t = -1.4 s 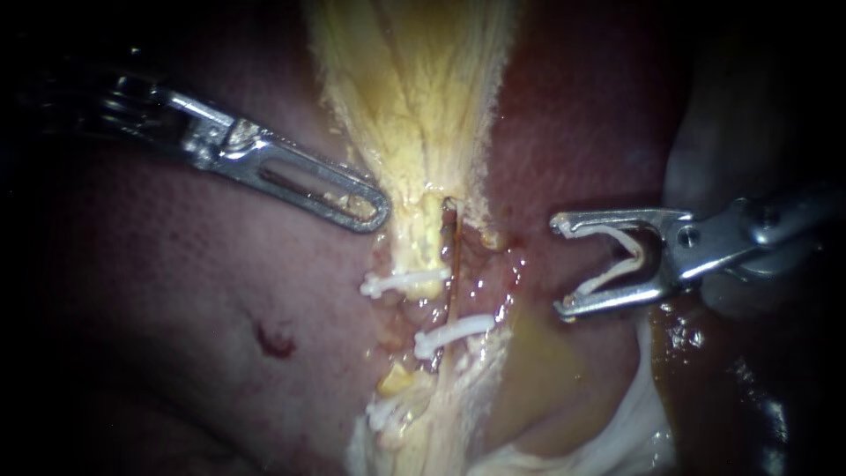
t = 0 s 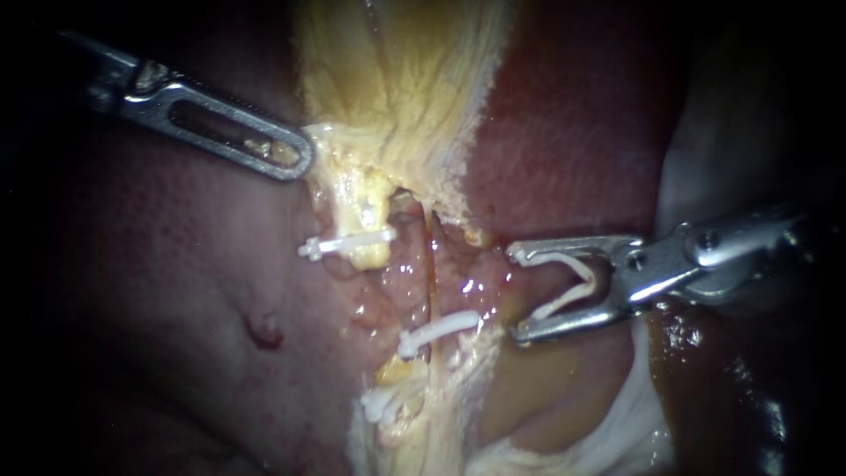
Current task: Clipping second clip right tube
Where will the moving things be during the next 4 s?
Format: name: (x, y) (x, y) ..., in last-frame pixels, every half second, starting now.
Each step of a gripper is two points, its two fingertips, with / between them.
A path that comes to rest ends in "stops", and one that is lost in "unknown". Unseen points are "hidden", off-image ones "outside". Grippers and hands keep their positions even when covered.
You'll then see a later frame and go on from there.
white surgical clip: (559, 284) (521, 292) (482, 301) (455, 308) (448, 331) (446, 352) (446, 353) (446, 347) (446, 344)
thin reddish tube: (432, 284) (432, 284) (432, 284) (432, 286) (435, 291) (435, 296) (438, 297) (443, 297) (446, 296)
closed white surgical clip: (438, 332) (438, 332) (438, 332) (438, 334) (437, 345) (435, 356) (438, 361) (443, 365) (446, 368)
right gripper: (512, 253)/(514, 337) (478, 263)/(474, 342) (443, 273)/(434, 346) (416, 283)/(407, 351) (403, 308)/(403, 375) (394, 330)/(403, 400) (391, 338)/(401, 393) (390, 343)/(396, 372) (390, 345)/(394, 360)

